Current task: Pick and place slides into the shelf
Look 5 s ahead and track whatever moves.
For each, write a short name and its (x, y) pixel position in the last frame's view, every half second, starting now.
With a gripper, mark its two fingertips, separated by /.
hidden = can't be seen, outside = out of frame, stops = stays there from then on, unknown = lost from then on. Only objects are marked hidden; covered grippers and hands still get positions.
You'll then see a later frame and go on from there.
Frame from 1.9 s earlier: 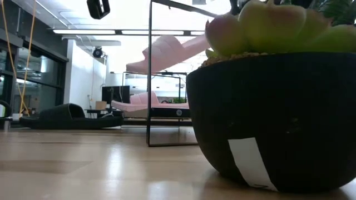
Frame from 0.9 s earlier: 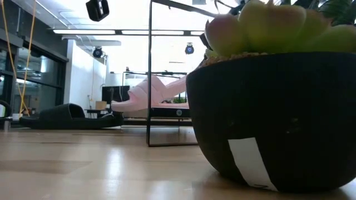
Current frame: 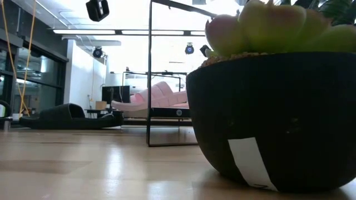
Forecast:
robot's right gripper: (197, 94)/(200, 97) (196, 92)/(201, 97) (198, 94)/(206, 103) (197, 91)/(206, 98) (204, 99)/(212, 105) (207, 102)/(215, 107) (211, 108)/(214, 109) (205, 115)/(206, 115) (196, 112)/(196, 112) (190, 92)/(190, 92) (223, 62)/(223, 62)

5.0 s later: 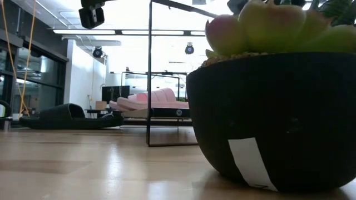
robot's left gripper: outside outside outside outside outside (124, 1)/outside (125, 4)/outside (124, 6)/outside (123, 9)/outside stops
robot's right gripper: (223, 62)/(223, 62) (268, 49)/(272, 57) (351, 59)/outside outside outside outside outside outside outside outside outside

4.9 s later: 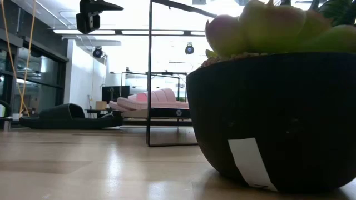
robot's left gripper: (123, 8)/outside (123, 8)/outside (123, 8)/outside (123, 8)/outside (123, 8)/outside (121, 10)/outside (121, 10)/outside (120, 11)/outside (119, 13)/outside stops

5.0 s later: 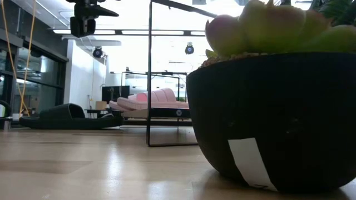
black slide sandal: hidden hidden hidden (295, 6) (257, 5) (221, 8) (205, 54) (195, 83) (188, 90) (181, 96) (180, 98)
robot's left gripper: (118, 15)/(119, 2) (118, 15)/(119, 2) (118, 15)/(119, 1) (118, 15)/(120, 2) (118, 15)/(119, 2) (117, 12)/outside (115, 12)/outside (110, 19)/(111, 6) stops
robot's right gripper: outside outside outside outside outside (246, 5)/(246, 5) (222, 41)/(222, 41) (215, 64)/(215, 64) (212, 77)/(212, 77) (203, 88)/(203, 88) (203, 89)/(203, 89)

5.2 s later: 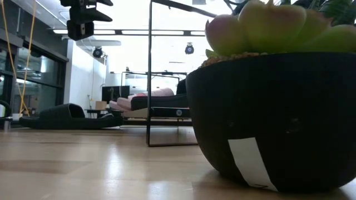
robot's left gripper: (111, 20)/(112, 7) (111, 20)/(112, 7) (111, 20)/(112, 7) (100, 35)/(102, 24) (84, 52)/(87, 44) (80, 57)/(86, 52) (67, 85)/(75, 82) (54, 99)/(63, 98) (55, 100)/(67, 98) (52, 100)/(69, 95) (43, 114)/(62, 108)
robot's right gripper: (203, 89)/(203, 89) (202, 88)/(206, 94) (205, 92)/(210, 98) (206, 89)/(210, 95) (210, 61)/(214, 67) (210, 60)/(213, 66) (210, 57)/(213, 63) stops

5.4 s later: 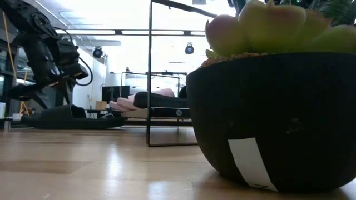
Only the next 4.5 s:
black slide sandal: (71, 119) (77, 119) (81, 119) (80, 119) (74, 116) (66, 112) (62, 108) (74, 82) (80, 41) (92, 9)
robot's left gripper: (53, 114)/(70, 107) (60, 113)/(76, 105) (66, 110)/(71, 107) (67, 109)/(68, 109) (56, 106)/(56, 106) (55, 95)/(55, 95) (52, 87)/(52, 87) (66, 58)/(66, 58) (73, 18)/(73, 18) outside
robot's right gripper: (210, 55)/(213, 61) (210, 55)/(213, 62) (210, 56)/(213, 62) (210, 56)/(213, 62) (210, 56)/(213, 63) (210, 57)/(214, 63) (210, 57)/(214, 63) (210, 56)/(213, 63) (206, 45)/(208, 52) (200, 5)/(199, 19)

